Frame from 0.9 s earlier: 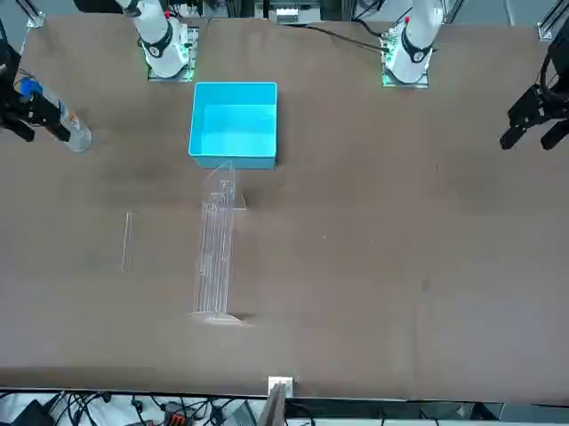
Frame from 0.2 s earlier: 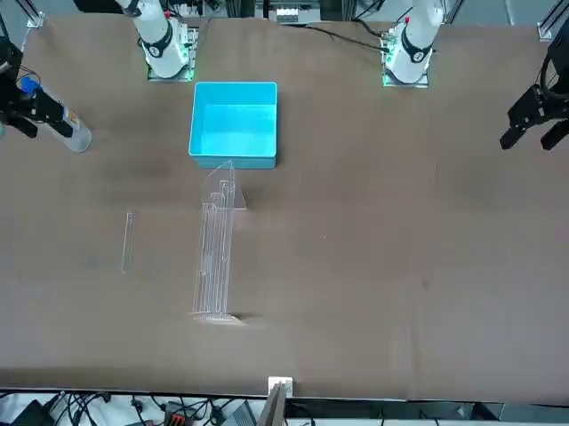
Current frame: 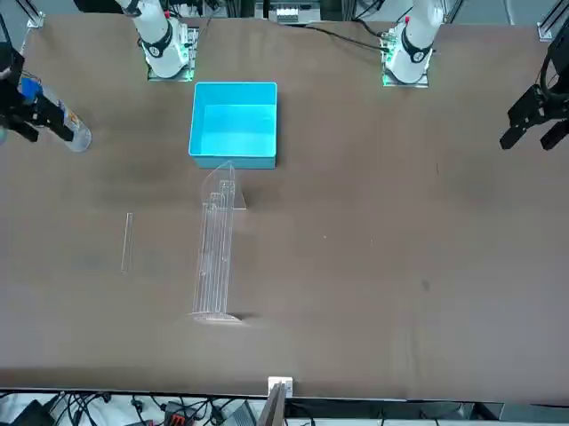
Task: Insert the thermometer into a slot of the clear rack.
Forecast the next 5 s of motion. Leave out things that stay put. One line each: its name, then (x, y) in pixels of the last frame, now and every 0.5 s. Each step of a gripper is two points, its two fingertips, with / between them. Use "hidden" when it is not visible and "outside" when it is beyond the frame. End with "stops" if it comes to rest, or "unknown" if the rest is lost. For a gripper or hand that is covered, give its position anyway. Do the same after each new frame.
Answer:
left gripper: (72, 139)/(36, 140) (91, 193)/(59, 191) (117, 225)/(92, 223) (131, 243)/(108, 241) (134, 243)/(114, 242) (136, 244)/(117, 243) (138, 244)/(119, 244) (137, 245)/(123, 245) (134, 246)/(124, 246) (132, 249)/(122, 248) (143, 250)/(134, 249)

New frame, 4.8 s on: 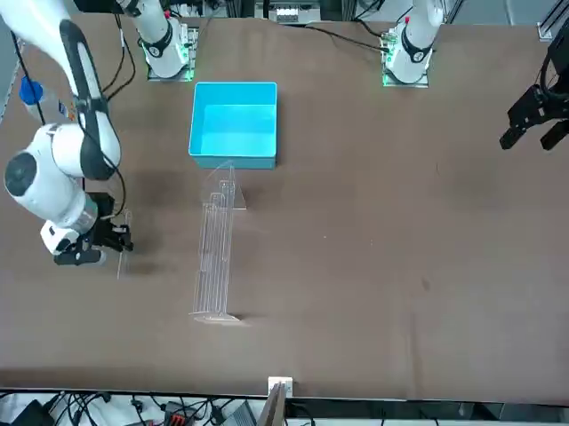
thin clear glass thermometer: (124, 245) (147, 246) (171, 247) (195, 248) (200, 248) (204, 248) stops
left gripper: (132, 249)/(122, 248) (155, 251)/(145, 249) (178, 252)/(169, 250) (202, 254)/(192, 251) (207, 254)/(197, 251) (212, 254)/(203, 251) (212, 256)/(199, 252) (212, 258)/(193, 253) (193, 252)/(171, 248) (153, 226)/(125, 224) (115, 185)/(81, 184)

